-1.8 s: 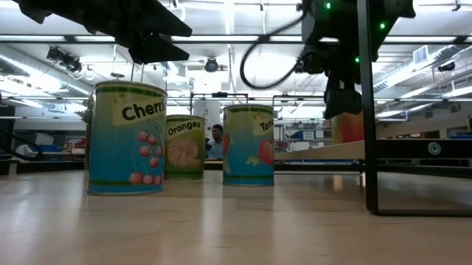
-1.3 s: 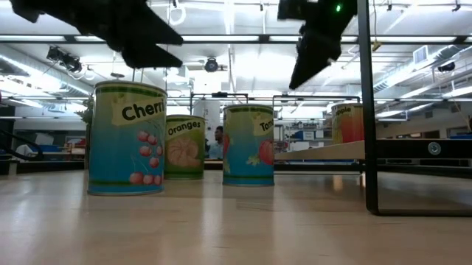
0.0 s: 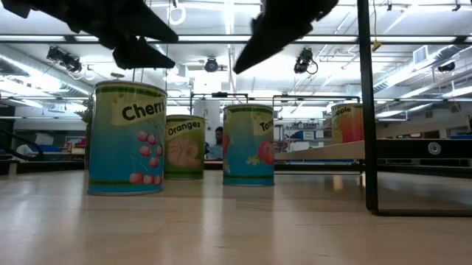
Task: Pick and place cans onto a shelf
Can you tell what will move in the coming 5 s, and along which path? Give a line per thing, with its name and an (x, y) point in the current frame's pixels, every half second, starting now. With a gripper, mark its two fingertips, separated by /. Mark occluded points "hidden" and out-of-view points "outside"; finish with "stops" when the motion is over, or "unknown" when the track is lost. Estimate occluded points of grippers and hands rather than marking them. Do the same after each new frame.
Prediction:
green pears can: hidden hidden hidden hidden hidden hidden hidden (284, 106) (305, 125) stops
robot's left gripper: (175, 64)/(178, 38) (177, 69)/(184, 46) stops
robot's right gripper: (240, 67)/(236, 72) (230, 84)/(226, 84) (223, 96)/(230, 97) (223, 103)/(234, 106) (232, 130)/(243, 130) (238, 133)/(246, 135) (239, 99)/(247, 105) (271, 88)/(280, 92) (287, 118)/(298, 118) (283, 114)/(296, 114) (283, 108)/(296, 108)

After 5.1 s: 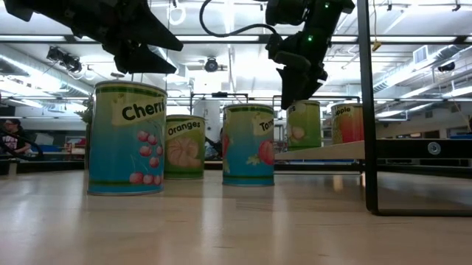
robot's left gripper: (177, 71)/(183, 47) (176, 71)/(183, 47) (177, 70)/(183, 47) (177, 70)/(183, 47) (177, 71)/(183, 47) (177, 71)/(183, 47) (179, 65)/(186, 41) (181, 62)/(188, 35) (181, 62)/(187, 36) (180, 57)/(183, 30) (169, 74)/(171, 49)
robot's right gripper: (283, 108)/(296, 108) (292, 111)/(303, 107) (286, 94)/(297, 90) (288, 91)/(298, 87) (265, 66)/(273, 72) (263, 78)/(273, 81) (257, 79)/(266, 81) (265, 76)/(269, 79) (266, 77)/(269, 81) (263, 68)/(261, 75) (260, 71)/(258, 79)

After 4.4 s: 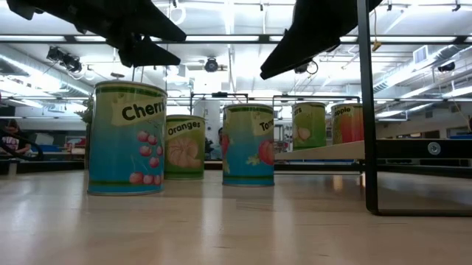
blue tomatoes can: (249, 145) (249, 145) (249, 145) (249, 145) (249, 145) (249, 145) (249, 145) (248, 144) (251, 124) (281, 95) (333, 101)
robot's left gripper: (181, 61)/(186, 37) (169, 73)/(170, 47) (177, 63)/(183, 44) (179, 46)/(183, 27) (181, 43)/(185, 26) (182, 50)/(189, 36) (186, 48)/(193, 34) (188, 43)/(195, 27) stops
robot's right gripper: (263, 72)/(262, 77) (262, 69)/(259, 77) (246, 71)/(249, 79) (240, 68)/(246, 77) (238, 52)/(239, 66) (230, 84)/(232, 88) (235, 115)/(238, 116) (247, 123)/(247, 122) (243, 97)/(244, 103) (274, 62)/(271, 69) (341, 87)/(341, 90)

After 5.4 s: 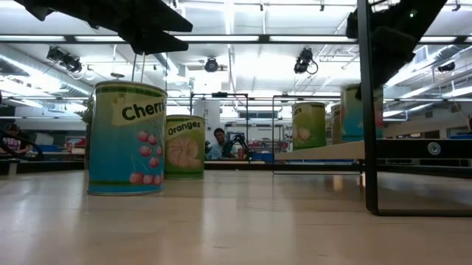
robot's left gripper: (189, 47)/(193, 27) (188, 50)/(191, 31) (188, 51)/(192, 31) (188, 51)/(192, 30) (189, 51)/(195, 31) (180, 52)/(183, 30) (159, 77)/(164, 64) (166, 92)/(174, 81) (175, 102)/(183, 95) (172, 120)/(174, 115) (160, 125)/(154, 124)
robot's right gripper: (357, 98)/(360, 98) (368, 113)/(370, 111) (374, 102)/(377, 100) (375, 94)/(377, 93) (350, 65)/(355, 75) (294, 44)/(295, 56) (245, 49)/(245, 57) (274, 34)/(271, 41) (303, 45)/(297, 51) (313, 46)/(303, 54) (305, 39)/(296, 49)

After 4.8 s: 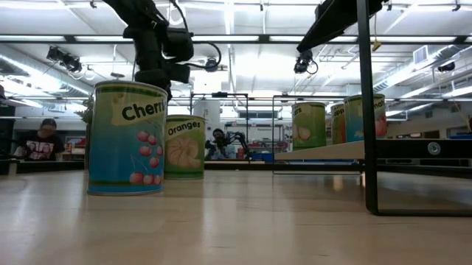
red and yellow pineapple can: hidden hidden hidden hidden hidden hidden hidden hidden hidden (209, 95) (241, 63)
robot's left gripper: (166, 123)/(163, 121) (153, 131)/(148, 131) (157, 146)/(150, 148) (163, 149)/(158, 151) (164, 149)/(160, 151) (166, 147)/(161, 151) (179, 144)/(175, 146) (178, 143)/(178, 145) (181, 127)/(182, 129) (213, 90)/(219, 86) (240, 63)/(247, 48)
robot's right gripper: (309, 41)/(299, 51) (305, 38)/(296, 48) (306, 36)/(296, 49) (306, 36)/(296, 49) (306, 37)/(296, 49) (306, 36)/(296, 49) (306, 36)/(296, 49) (306, 36)/(296, 49) (307, 37)/(296, 49) (309, 48)/(300, 52) (325, 25)/(319, 37)

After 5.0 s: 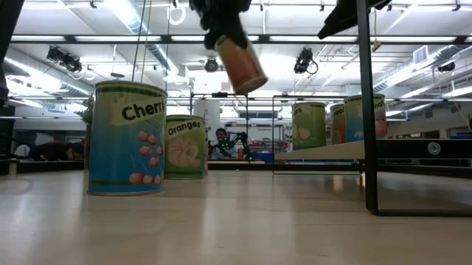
red and yellow pineapple can: (241, 63) (299, 91) (308, 108) (308, 116) (314, 115) (320, 115) (325, 114) (323, 116) (322, 117) stops
robot's left gripper: (240, 63)/(247, 48) (293, 88)/(307, 73) (304, 105)/(316, 95) (311, 107)/(315, 103) (320, 98)/(325, 99) (323, 96)/(329, 97) (327, 92)/(333, 95) (326, 91)/(332, 95) (324, 92)/(331, 96) (324, 92)/(330, 97) (328, 87)/(335, 93)
robot's right gripper: (325, 25)/(319, 37) (348, 24)/(336, 40) (361, 31)/(346, 47) (365, 27)/(349, 44) (370, 23)/(351, 41) (368, 20)/(350, 39) stops

